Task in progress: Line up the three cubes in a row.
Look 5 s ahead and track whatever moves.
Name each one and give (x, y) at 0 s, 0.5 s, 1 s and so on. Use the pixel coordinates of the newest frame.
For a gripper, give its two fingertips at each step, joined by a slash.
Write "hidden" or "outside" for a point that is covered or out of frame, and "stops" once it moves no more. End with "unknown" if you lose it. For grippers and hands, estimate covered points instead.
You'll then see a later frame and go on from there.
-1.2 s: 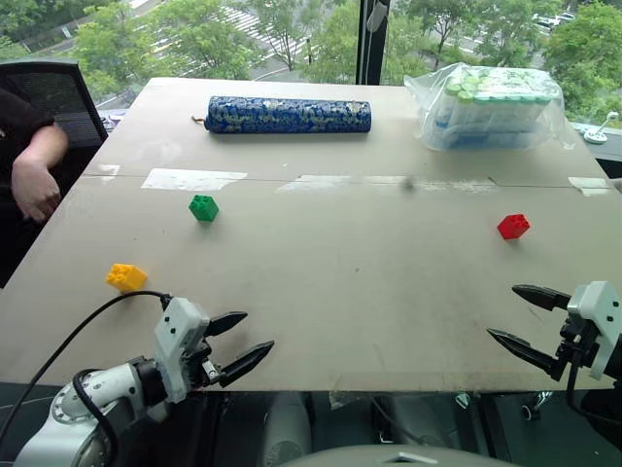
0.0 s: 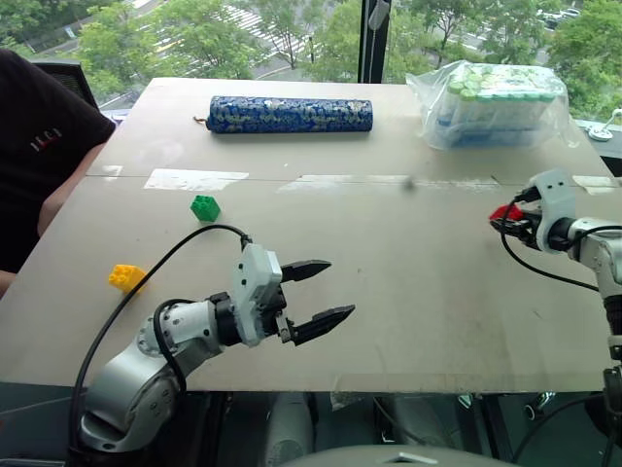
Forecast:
red cube: (506, 219) (397, 238) (380, 239) stops
green cube: (204, 208) (201, 209) (204, 208) (206, 207) (207, 206) (218, 203) (274, 216) (330, 241) stops
yellow cube: (126, 278) (124, 282) (127, 279) (129, 277) (130, 275) hidden hidden (140, 267) (140, 267) (133, 272) (135, 271)
left gripper: (331, 263)/(356, 306) (306, 271)/(329, 314) (287, 274)/(310, 314) (221, 238)/(257, 254) (192, 208)/(230, 212) (214, 194)/(241, 200) (276, 208)/(291, 223) (334, 230)/(340, 254) (339, 231)/(345, 254) (331, 221)/(332, 255) (198, 234)/(230, 252)
right gripper: (507, 202)/(489, 222) (391, 227)/(389, 252) (378, 227)/(374, 252) (385, 207)/(379, 251) (393, 199)/(380, 255) (408, 208)/(387, 264) (441, 225)/(419, 281) (468, 243)/(446, 300) (473, 247)/(449, 303) (472, 239)/(447, 295) (435, 232)/(423, 293)

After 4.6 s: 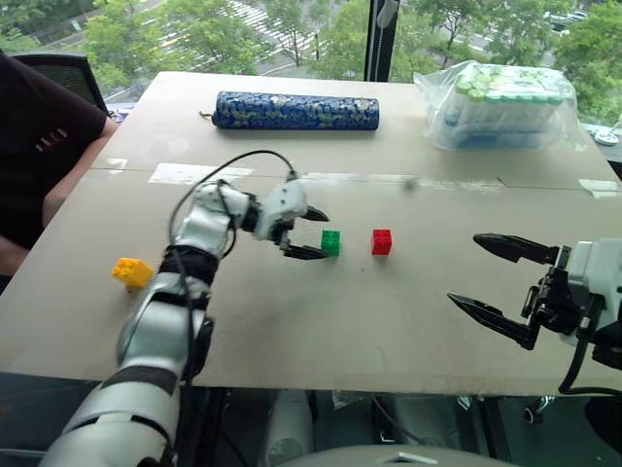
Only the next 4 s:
yellow cube: (132, 272) (135, 271) (135, 270) (143, 263) (219, 241) (274, 235) (282, 240) stops
left gripper: (329, 220)/(329, 255) (178, 236)/(215, 251) (129, 252)/(170, 259) (133, 254)/(166, 259) (221, 232)/(238, 248) (277, 225)/(286, 248) (289, 230)/(293, 256) (274, 229)/(281, 258) (231, 236)/(256, 261)
right gripper: (472, 237)/(447, 294) (429, 231)/(419, 293) (417, 235)/(408, 298) (419, 239)/(409, 302) (440, 245)/(425, 303) (457, 252)/(437, 307) (464, 258)/(441, 313) (479, 262)/(454, 312) (506, 268)/(478, 307)

